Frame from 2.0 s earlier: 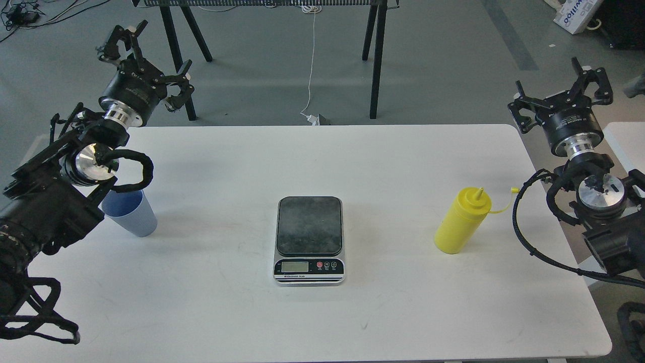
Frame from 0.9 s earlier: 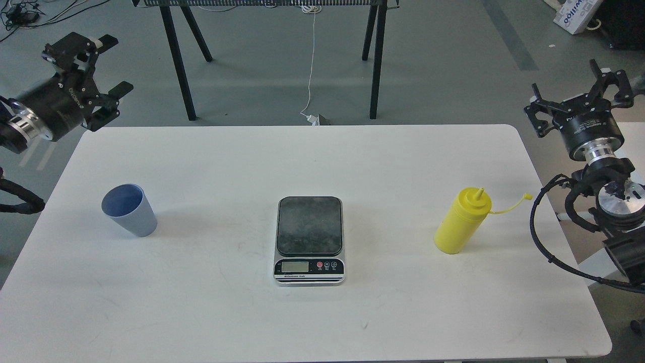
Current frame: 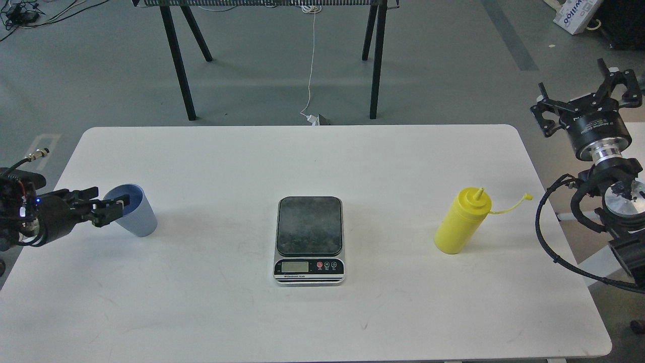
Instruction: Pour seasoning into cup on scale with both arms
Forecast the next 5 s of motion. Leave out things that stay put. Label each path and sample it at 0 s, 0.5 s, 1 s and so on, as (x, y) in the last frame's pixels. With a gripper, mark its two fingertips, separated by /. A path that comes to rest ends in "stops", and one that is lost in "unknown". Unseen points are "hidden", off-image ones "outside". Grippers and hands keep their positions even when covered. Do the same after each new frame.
blue ribbed cup: (130, 211) (175, 209) (236, 206) (298, 204) stops
robot's left gripper: (130, 200)/(106, 193) (122, 199)/(119, 198) (193, 134)/(192, 134) (297, 186)/(295, 184) (309, 192)/(303, 184) (315, 187)/(295, 166) (303, 56)/(283, 80) outside/(235, 40) outside/(223, 38) outside/(215, 41) outside/(213, 43)
robot's right gripper: (602, 61)/(547, 83) (603, 61)/(547, 83) (635, 56)/(575, 78) outside/(611, 77) outside/(610, 83) outside/(613, 89) outside/(594, 197) (563, 240)/(516, 256) (492, 242)/(453, 259) (489, 223)/(449, 237) (490, 212)/(450, 223)

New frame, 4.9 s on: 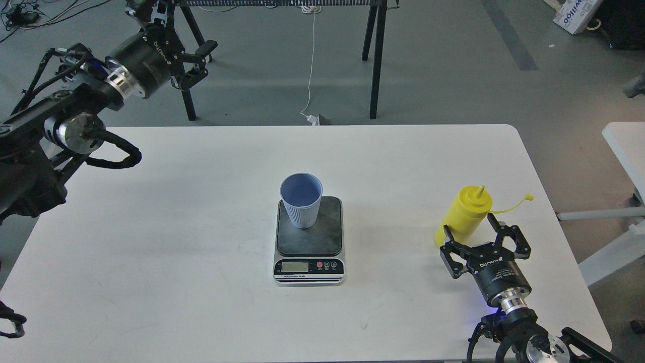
yellow squeeze bottle: (464, 218) (464, 214) (475, 148) (425, 67) (333, 90) (323, 96) (313, 102) (353, 88) (418, 101) (448, 163) (450, 199)
robot's left gripper: outside/(214, 42) outside/(207, 44) outside/(195, 39) (80, 28)/(124, 66) (90, 54)/(133, 86) (86, 55)/(129, 86) (82, 54)/(126, 85) (79, 53)/(124, 85) (85, 51)/(128, 83) (84, 51)/(128, 84) (78, 53)/(122, 85)
robot's right gripper: (490, 213)/(450, 224) (475, 207)/(447, 214) (479, 152)/(458, 160) (431, 51)/(415, 72) (328, 81)/(336, 94) (305, 91)/(319, 92) (290, 114)/(305, 112) (342, 75)/(355, 84) (420, 85)/(415, 104) (464, 157)/(448, 167) (463, 192)/(434, 206)

